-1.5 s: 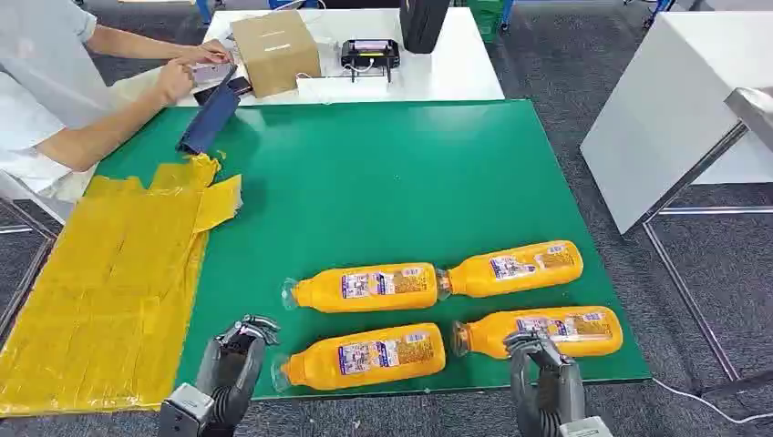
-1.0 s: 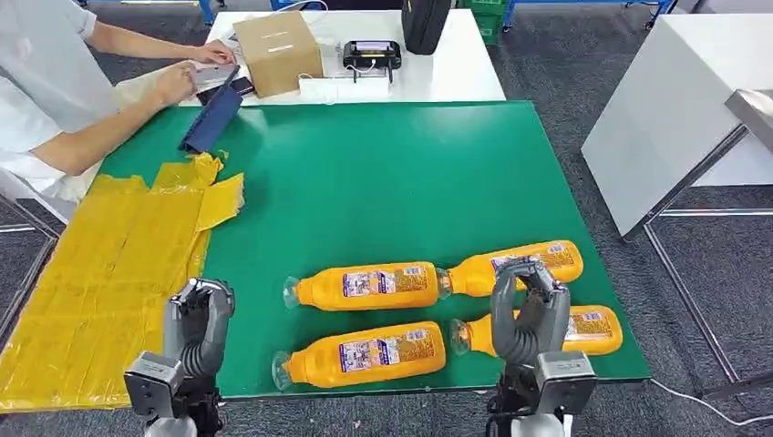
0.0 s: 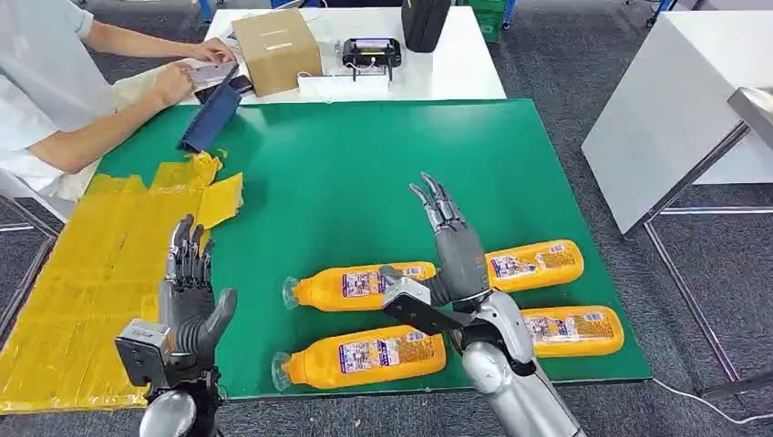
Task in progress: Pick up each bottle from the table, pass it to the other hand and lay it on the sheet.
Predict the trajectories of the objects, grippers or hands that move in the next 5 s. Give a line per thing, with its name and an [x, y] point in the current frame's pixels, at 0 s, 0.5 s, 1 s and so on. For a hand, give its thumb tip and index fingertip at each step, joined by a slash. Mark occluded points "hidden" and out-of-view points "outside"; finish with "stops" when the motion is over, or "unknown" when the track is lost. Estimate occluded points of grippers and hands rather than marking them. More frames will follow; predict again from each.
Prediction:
orange detergent bottle: [366, 287] [367, 281] [368, 274] [369, 269] [370, 265] [378, 219] [359, 219] [336, 236] [319, 260] stops
left robot hand: [231, 291]/[190, 216] [243, 279]/[207, 205] [255, 268]/[225, 194] [266, 258]/[241, 184] [273, 254]/[247, 183] [281, 264]/[252, 190] [298, 272]/[269, 193] [315, 276]/[284, 191] [325, 269]/[277, 179] [337, 265]/[311, 203] [335, 263]/[331, 232]
right robot hand: [383, 269]/[411, 186] [376, 278]/[396, 207] [368, 286]/[381, 229] [365, 292]/[372, 246] [377, 287]/[386, 245] [389, 255]/[406, 206] [368, 261]/[388, 208] [341, 279]/[361, 223] [321, 302]/[336, 245] [319, 312]/[335, 254] [321, 310]/[337, 254]

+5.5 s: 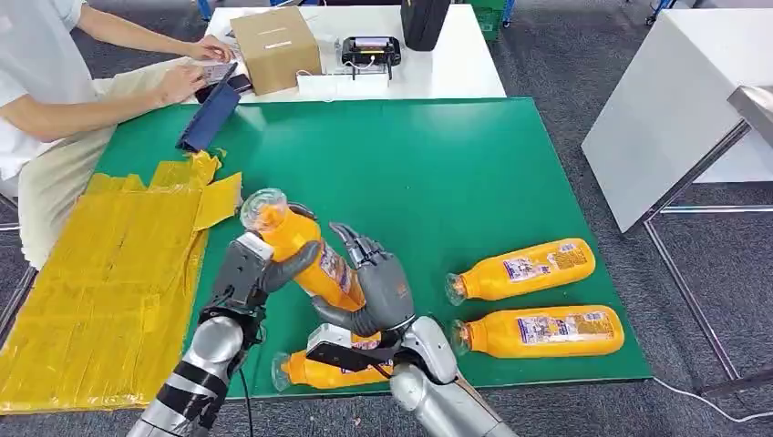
orange detergent bottle: [310, 256] [237, 208] [182, 248] [169, 285] [169, 285] [168, 284] [153, 252] [109, 136] [119, 117] stops
orange detergent bottle: [364, 356] [364, 356] [364, 356] [364, 356] [364, 352] [365, 345] [368, 339] [381, 303] [384, 267] [357, 254] [331, 241]
left robot hand: [318, 245]/[314, 217] [271, 211]/[227, 165] [247, 246]/[224, 203] [237, 273]/[218, 231] [240, 267]/[211, 211] [245, 254]/[194, 188] [247, 255]/[194, 181] [261, 265]/[211, 183] [285, 285]/[244, 200] [303, 292]/[265, 216] [320, 298]/[285, 232]
right robot hand: [314, 299]/[331, 225] [330, 295]/[373, 203] [322, 313]/[343, 218] [326, 343]/[315, 260] [353, 366]/[338, 291] [382, 380]/[372, 307] [391, 367]/[384, 298] [398, 337]/[398, 283] [401, 310]/[415, 253] [377, 303]/[392, 242] [354, 296]/[370, 232]
human hand on the left: [193, 68]/[207, 71] [192, 66]/[205, 69] [186, 64]/[200, 65] [185, 66]/[200, 68] [176, 65]/[191, 68] [141, 104]/[157, 107] [96, 259]/[128, 266] [103, 144]/[130, 168] [102, 104]/[114, 115] [152, 86]/[166, 94] [203, 68]/[217, 72]
human hand on the right: [216, 57]/[231, 58] [201, 50]/[214, 45] [82, 98]/[69, 100] [94, 103]/[82, 104] outside [112, 120]/[99, 126] [106, 120]/[92, 121] [116, 120]/[100, 121] outside outside outside

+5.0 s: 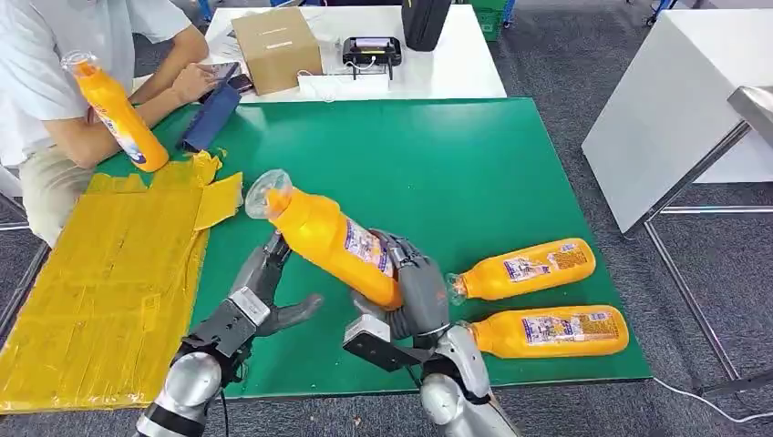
orange detergent bottle: [331, 241] [298, 266] [289, 274] [289, 274] [230, 200] [217, 221] [204, 242] [191, 263] stops
left robot hand: [320, 298]/[285, 232] [318, 298]/[308, 203] [313, 301]/[321, 227] [315, 302]/[312, 244] [275, 223]/[223, 168] [265, 240]/[222, 185] [255, 256]/[220, 202] [245, 273]/[219, 220] [254, 272]/[204, 207] [261, 273]/[202, 198] [267, 276]/[208, 193]
right robot hand: [354, 296]/[370, 232] [320, 315]/[330, 249] [309, 320]/[307, 246] [309, 326]/[302, 244] [343, 314]/[386, 221] [362, 299]/[413, 207] [381, 285]/[440, 193] [400, 270]/[467, 179] [439, 279]/[464, 200] [467, 284]/[475, 212] [488, 285]/[496, 218]
human hand on the left: [203, 68]/[217, 72] [202, 66]/[216, 74] [203, 66]/[217, 75] [207, 65]/[221, 72] [213, 62]/[231, 64] stops

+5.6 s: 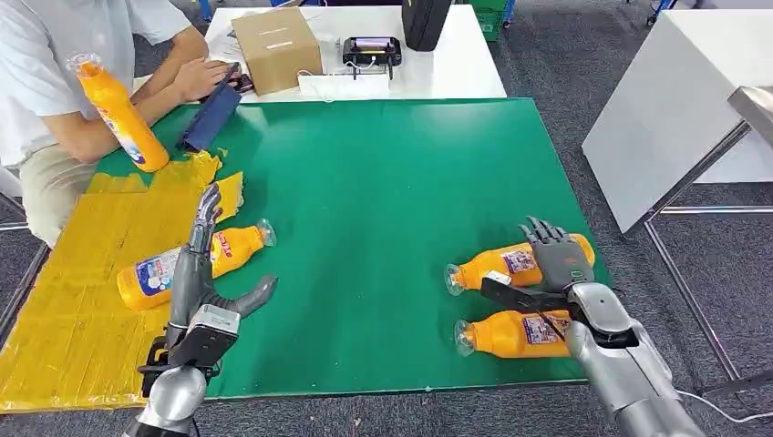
orange detergent bottle: [191, 264] [191, 264] [191, 264] [191, 264] [191, 264] [191, 264] [191, 264] [154, 267] [117, 269] [43, 151] [66, 128]
orange detergent bottle: [524, 264] [509, 252] [494, 239] [479, 226] [424, 237] [369, 249] [314, 261] [306, 267] [299, 274] [297, 279] [311, 282]
left robot hand: [274, 279]/[216, 186] [283, 282]/[229, 188] [291, 285]/[242, 191] [300, 287]/[255, 193] [309, 293]/[267, 193] [319, 299]/[280, 192] [329, 304]/[292, 192] [327, 309]/[303, 202] [325, 314]/[313, 213] [312, 314]/[301, 202] [322, 322]/[302, 204]
right robot hand: [513, 287]/[521, 225] [506, 278]/[516, 218] [500, 269]/[512, 212] [493, 260]/[507, 205] [439, 275]/[452, 219] [386, 291]/[398, 233] [332, 307]/[343, 246] [326, 310]/[331, 247] [320, 313]/[320, 248] [317, 319]/[320, 258] [326, 321]/[333, 261]
human hand on the left: [215, 63]/[234, 65] [214, 63]/[233, 66] [213, 63]/[231, 66] [211, 63]/[230, 66] [211, 62]/[229, 65] [211, 61]/[229, 64] [211, 60]/[228, 63] [164, 139]/[160, 164] [116, 217]/[91, 266] [52, 165]/[77, 190] [56, 153]/[58, 186]

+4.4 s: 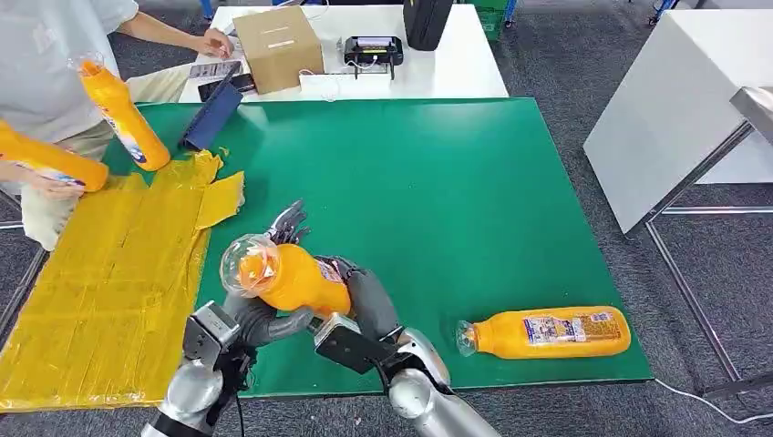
orange detergent bottle: [39, 156] [61, 132] [70, 123] stops
orange detergent bottle: [295, 279] [308, 281] [307, 288] [293, 286] [282, 283] [263, 282] [220, 276] [178, 271] [154, 270] [158, 275] [161, 268]
left robot hand: [310, 313]/[301, 202] [320, 320]/[302, 203] [323, 319]/[300, 205] [308, 306]/[294, 208] [295, 298]/[294, 231] [283, 296]/[283, 249] [258, 288]/[250, 243] [233, 280]/[217, 237] [222, 275]/[196, 228] [232, 273]/[192, 214] [229, 266]/[171, 199]
right robot hand: [315, 319]/[318, 257] [324, 320]/[331, 261] [327, 325]/[329, 264] [314, 327]/[315, 267] [302, 326]/[305, 269] [315, 321]/[328, 260] [355, 304]/[390, 234] [394, 288]/[452, 209] [429, 291]/[486, 208] [456, 323]/[479, 246] [494, 336]/[495, 264]
human hand on the left: [51, 168]/[81, 191] [55, 156]/[62, 186] [56, 185]/[57, 217] [55, 207]/[57, 238] [62, 204]/[57, 236] [74, 199]/[57, 233] [74, 199]/[57, 233] [74, 199]/[57, 233] [74, 199]/[57, 233] outside outside

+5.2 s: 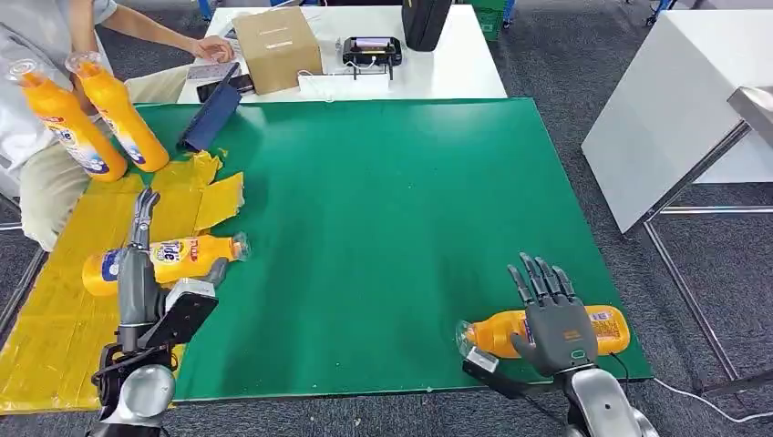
orange detergent bottle: [162, 263] [162, 265] [163, 267] [163, 268] [163, 268] [163, 268] [165, 269] [165, 269] [165, 269] [156, 276] [146, 282]
left robot hand: [225, 261]/[157, 193] [231, 268]/[164, 195] [238, 276]/[170, 197] [242, 280]/[175, 198] [243, 279]/[176, 198] [246, 278]/[180, 197] [250, 277]/[186, 195] [254, 275]/[192, 193] stops
right robot hand: [512, 337]/[508, 266] [514, 339]/[513, 267] [515, 341]/[518, 269] [510, 347]/[513, 274] [496, 357]/[495, 284] [499, 362]/[498, 289] [528, 359]/[533, 287] [552, 354]/[562, 287] [558, 345]/[568, 292] [554, 346]/[562, 295] [551, 348]/[559, 298]
human hand on the left: outside outside outside outside outside outside outside outside [19, 173]/[10, 181] [65, 237]/[85, 256] [76, 287]/[110, 305]
human hand on the right: [214, 57]/[231, 58] [212, 59]/[230, 60] [211, 60]/[229, 62] [208, 63]/[226, 62] [204, 65]/[220, 59] [202, 68]/[216, 58] [203, 72]/[217, 62] [203, 72]/[217, 63] [199, 59]/[215, 54] [200, 61]/[225, 57] [193, 66]/[220, 62]

